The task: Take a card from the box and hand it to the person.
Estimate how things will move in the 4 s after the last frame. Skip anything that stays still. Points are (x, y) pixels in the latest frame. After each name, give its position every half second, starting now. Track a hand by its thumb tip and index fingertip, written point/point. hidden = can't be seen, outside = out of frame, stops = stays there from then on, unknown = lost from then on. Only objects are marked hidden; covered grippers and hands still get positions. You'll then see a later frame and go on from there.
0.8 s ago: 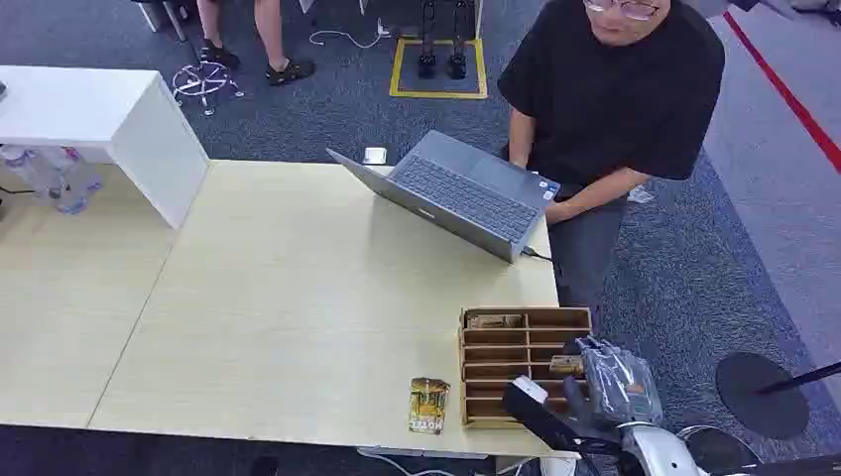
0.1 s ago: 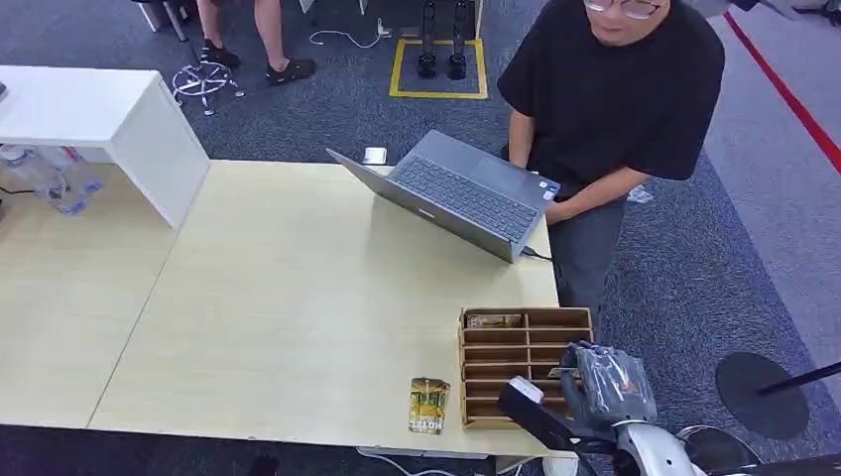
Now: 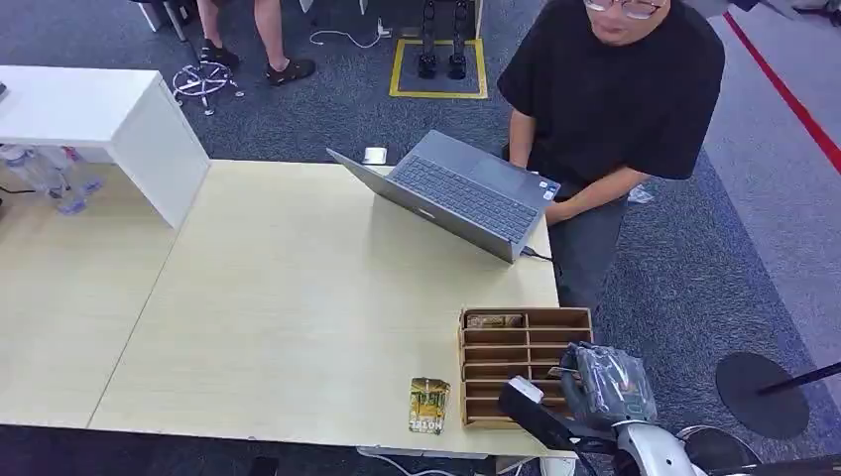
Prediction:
small yellow card: (565, 372) (569, 362) (579, 348) (614, 319) (649, 290) (666, 281) (679, 276) (691, 272) (646, 256)
robot hand: (565, 376)/(568, 362) (571, 365)/(573, 351) (582, 351)/(584, 338) (617, 323)/(622, 310) (651, 295)/(659, 282) (671, 286)/(675, 272) (686, 281)/(686, 268) (702, 276)/(696, 263) (690, 291)/(712, 254)
human hand: (540, 206)/(531, 220) (540, 206)/(531, 220) (540, 206)/(531, 219) (539, 206)/(531, 219) (539, 205)/(531, 218) (577, 223)/(576, 237) (626, 246)/(632, 260) (674, 268)/(689, 283) (641, 263)/(652, 279)

